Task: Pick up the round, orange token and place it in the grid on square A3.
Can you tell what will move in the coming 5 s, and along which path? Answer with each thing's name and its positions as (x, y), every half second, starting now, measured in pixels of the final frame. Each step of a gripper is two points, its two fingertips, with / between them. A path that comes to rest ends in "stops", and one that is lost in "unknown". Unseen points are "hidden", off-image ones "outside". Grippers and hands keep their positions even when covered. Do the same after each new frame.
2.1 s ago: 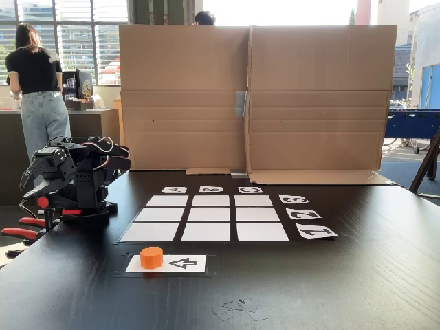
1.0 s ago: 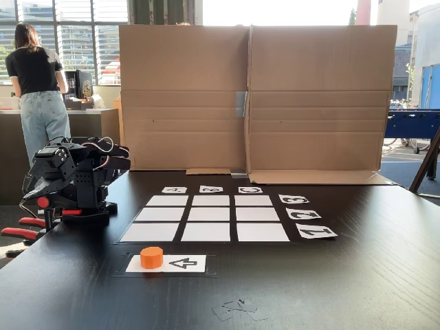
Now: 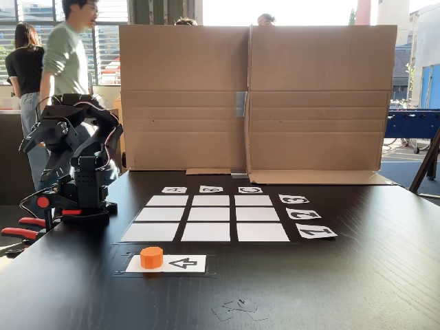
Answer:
round orange token: (151, 257) (151, 257) (151, 257) (151, 257) (151, 257) (151, 257) (151, 257) (151, 257) (149, 257) (145, 239) (145, 192)
black robot gripper: (41, 181)/(21, 153) (47, 179)/(30, 129) (72, 186)/(73, 125) (102, 201)/(124, 148) (127, 223)/(170, 184) (137, 241)/(185, 213) (138, 250)/(178, 234) (138, 256)/(166, 253) (137, 259)/(156, 264) (135, 242)/(154, 243) (135, 199)/(158, 194)

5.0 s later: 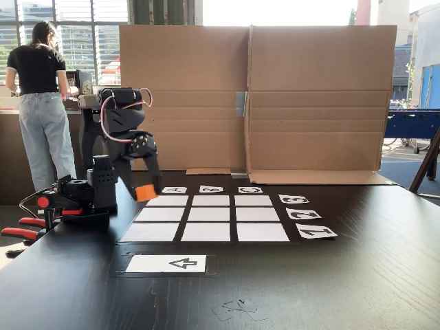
round orange token: (145, 192) (169, 162) (167, 171) (165, 180) (164, 186) (166, 191) (167, 195) stops
black robot gripper: (135, 199)/(158, 194) (162, 168)/(179, 162) (163, 176)/(173, 173) (163, 183)/(166, 185) (164, 188)/(163, 192) (164, 192)/(163, 197) (164, 195)/(163, 202) (175, 177)/(181, 167) (192, 144)/(210, 105) (112, 137)/(113, 129) (36, 183)/(36, 177)

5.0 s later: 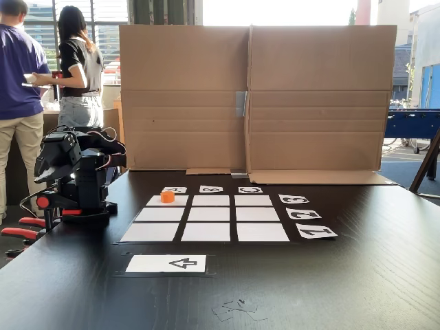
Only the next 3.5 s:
black robot gripper: (36, 181)/(36, 175) (32, 201)/(34, 195) stops

